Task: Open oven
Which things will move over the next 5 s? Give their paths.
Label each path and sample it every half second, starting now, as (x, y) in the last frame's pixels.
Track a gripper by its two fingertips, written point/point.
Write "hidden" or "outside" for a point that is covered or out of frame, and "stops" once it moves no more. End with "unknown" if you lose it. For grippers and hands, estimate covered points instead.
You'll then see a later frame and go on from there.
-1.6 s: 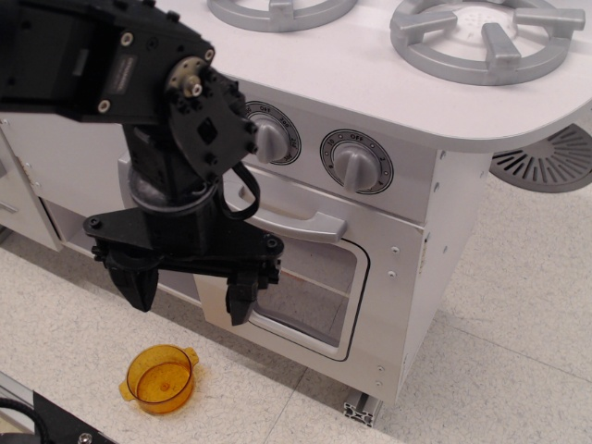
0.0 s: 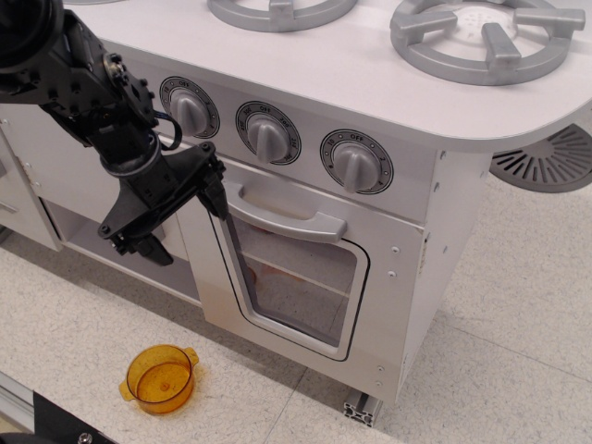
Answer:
white oven door with window and gray handle: (297, 275) (297, 275) (295, 278) (290, 284) (277, 311) (277, 311) (277, 311) (276, 313) (275, 325) (294, 375) (318, 414)
black two-finger gripper: (167, 265)/(223, 218) (202, 259)/(248, 208) (222, 263)/(262, 209) (219, 280)/(261, 224) (166, 305)/(226, 258) (146, 269)/(219, 242) (132, 210)/(206, 202) (139, 221)/(209, 220) (154, 274)/(231, 264) (162, 331)/(242, 309) (191, 377)/(274, 346)

